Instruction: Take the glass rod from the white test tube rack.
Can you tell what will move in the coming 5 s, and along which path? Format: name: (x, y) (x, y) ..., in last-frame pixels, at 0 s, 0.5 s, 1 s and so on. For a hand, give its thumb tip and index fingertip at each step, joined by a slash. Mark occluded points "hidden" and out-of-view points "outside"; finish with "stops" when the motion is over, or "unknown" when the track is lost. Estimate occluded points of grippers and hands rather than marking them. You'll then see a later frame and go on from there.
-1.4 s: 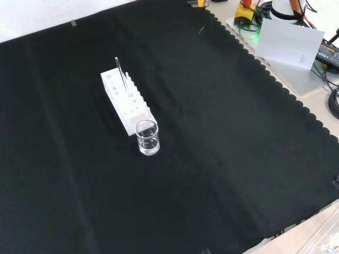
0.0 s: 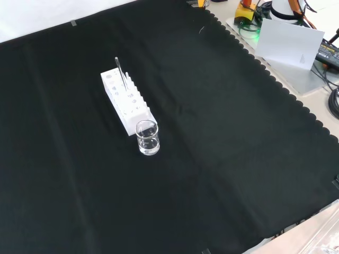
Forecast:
white robot hand: outside outside (151, 17)/(110, 7) (140, 28)/(101, 20) (132, 48)/(95, 45) (128, 62)/(95, 61) (124, 69)/(95, 70) (124, 70)/(99, 71) (124, 69)/(103, 70) (126, 68)/(114, 67) (127, 64)/(119, 65)

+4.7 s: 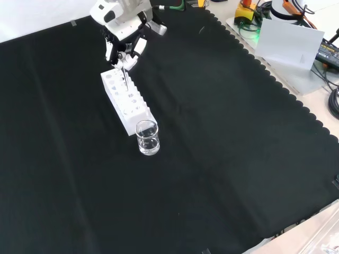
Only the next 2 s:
glass rod: (126, 83) (126, 79) (126, 73) (126, 62) (127, 49)
white robot hand: (127, 67)/(119, 66) (127, 62)/(119, 63) (128, 55)/(119, 57) (131, 43)/(123, 44) (134, 29)/(125, 29)

